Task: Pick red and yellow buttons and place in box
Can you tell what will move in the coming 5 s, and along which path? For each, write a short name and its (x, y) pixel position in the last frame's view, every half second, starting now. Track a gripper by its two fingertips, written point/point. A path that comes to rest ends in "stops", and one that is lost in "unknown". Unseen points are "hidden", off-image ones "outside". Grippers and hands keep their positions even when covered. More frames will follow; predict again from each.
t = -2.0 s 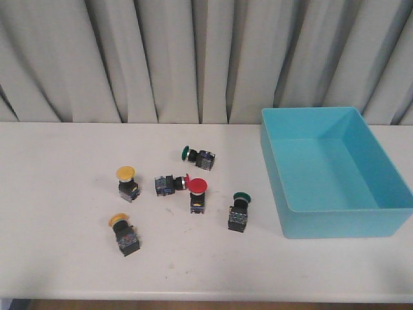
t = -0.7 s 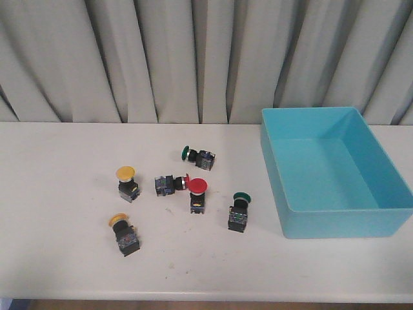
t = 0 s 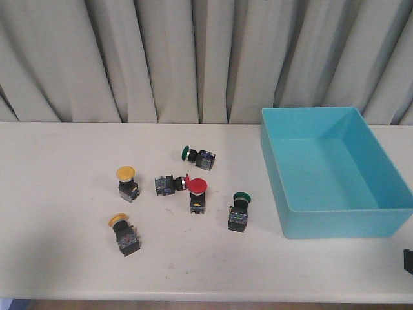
red mushroom push button: (197, 196) (197, 196) (197, 196) (197, 196) (197, 196) (197, 196) (197, 196) (194, 192) (187, 172) (166, 169) (175, 186)
robot's left gripper: outside outside outside/(28, 204) (123, 164)/(141, 187) (184, 168)/(203, 183) (196, 173)/(216, 184) (192, 190)/(212, 199) (195, 192)/(208, 198) (191, 175)/(204, 184) (168, 154)/(181, 167) (172, 172)/(181, 191)
robot's right gripper: outside outside (406, 237)/outside (406, 237)/outside (406, 237)/outside (406, 237)/outside (406, 237)/outside (406, 237)/outside (406, 237)/outside (406, 241)/outside (339, 245)/(364, 227)

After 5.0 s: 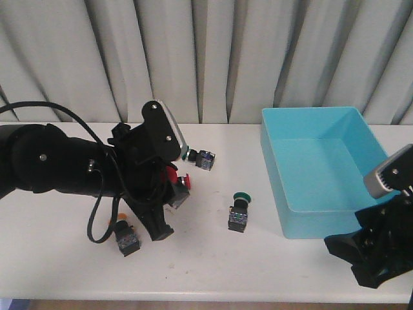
red mushroom push button: (175, 187) (216, 211) (218, 214) (221, 218) (223, 222) (223, 222) (223, 223) (222, 224) (223, 223) (233, 216) (287, 182)
robot's left gripper: (174, 173)/(182, 192) (228, 196)/(230, 221) (240, 209)/(234, 238) (240, 209)/(234, 238) (240, 211)/(234, 240) (240, 211)/(234, 240) (240, 211)/(234, 240) (240, 212)/(234, 242) (241, 218)/(234, 248) (242, 203)/(233, 256) (224, 162)/(230, 206)
robot's right gripper: (337, 244)/(361, 226) (297, 230)/(307, 199) (285, 244)/(287, 205) (275, 240)/(276, 200) (240, 253)/(238, 212) (232, 248)/(231, 216) (231, 243)/(231, 220) (231, 243)/(231, 221) (231, 247)/(231, 224) (233, 240)/(234, 218) (285, 213)/(294, 199)

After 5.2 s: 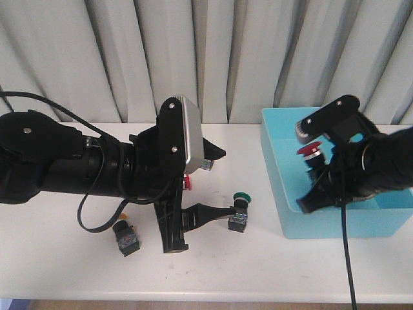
red mushroom push button: (316, 164) (365, 161) (352, 183) (342, 193) (340, 196) stops
robot's left gripper: (224, 161)/(231, 206) (224, 161)/(231, 206) (224, 161)/(231, 206) (224, 161)/(231, 206) (224, 161)/(231, 206) (224, 161)/(231, 206) (229, 172)/(233, 218) (221, 172)/(232, 213) (125, 135)/(149, 151) (113, 156)/(134, 172) (121, 172)/(139, 186)
robot's right gripper: (313, 189)/(327, 180) (359, 178)/(375, 176) (341, 195)/(354, 193) (337, 204)/(353, 202) (341, 166)/(361, 164) (377, 166)/(404, 163) (374, 254)/(401, 245) (377, 250)/(405, 240) stops

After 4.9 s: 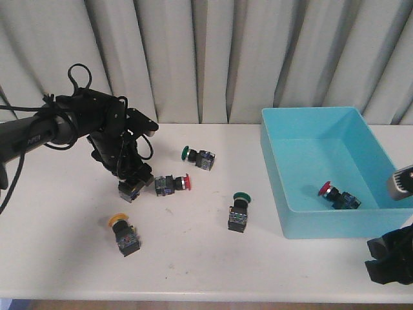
yellow mushroom push button: (128, 184) (128, 184) (123, 170) (119, 156) (162, 192) (209, 222) (221, 225) stops
robot's left gripper: (121, 170)/(140, 185) (127, 175)/(138, 183) (123, 162)/(135, 170) (104, 136)/(118, 146) (144, 172)/(154, 187) (224, 206)/(224, 233) stops
robot's right gripper: (377, 250)/(405, 240) (377, 250)/(405, 240) (377, 250)/(405, 240) (377, 250)/(405, 240) (377, 250)/(405, 240) (377, 250)/(405, 240) (337, 252)/(366, 227) (277, 256)/(280, 214) (235, 258)/(236, 216) (225, 248)/(228, 206) (223, 252)/(226, 214)

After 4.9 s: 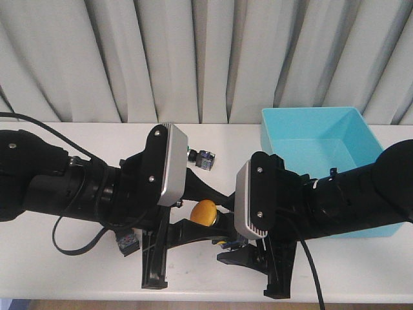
yellow mushroom push button: (221, 225) (221, 225) (220, 226) (220, 226) (236, 222) (302, 187) (347, 155) (315, 174) (302, 184) stops
robot's left gripper: (224, 205)/(225, 232) (224, 205)/(225, 232) (225, 206)/(225, 233) (225, 206)/(225, 234) (227, 197)/(226, 252) (219, 183)/(223, 230) (219, 182)/(223, 229) (219, 182)/(223, 229) (219, 182)/(223, 229) (206, 174)/(217, 215) (201, 173)/(217, 209)
robot's right gripper: (223, 252)/(226, 212) (224, 248)/(225, 223) (224, 248)/(225, 224) (224, 249)/(225, 224) (224, 249)/(226, 224) (312, 215)/(323, 200) (334, 176)/(349, 173) (299, 189)/(312, 186) (299, 192)/(315, 189) (304, 148)/(323, 145) (335, 170)/(358, 164)

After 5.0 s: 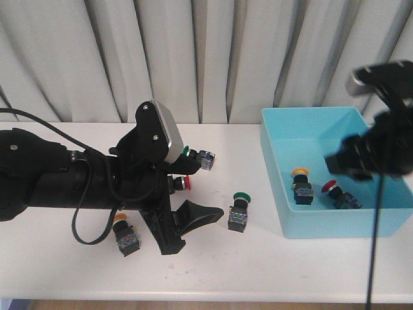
robot's left gripper: (201, 173)/(216, 209) (201, 174)/(217, 208) (208, 189)/(209, 191) (208, 190)/(208, 190) (175, 158)/(175, 158) outside outside outside stops
robot's right gripper: (333, 164)/(355, 159) (381, 251)/(408, 242) (398, 254)/(399, 254) (398, 256)/(398, 256) (397, 256)/(397, 256) (397, 256)/(397, 256) (396, 257)/(396, 257) (396, 257)/(396, 257) (412, 242)/(412, 242) outside outside

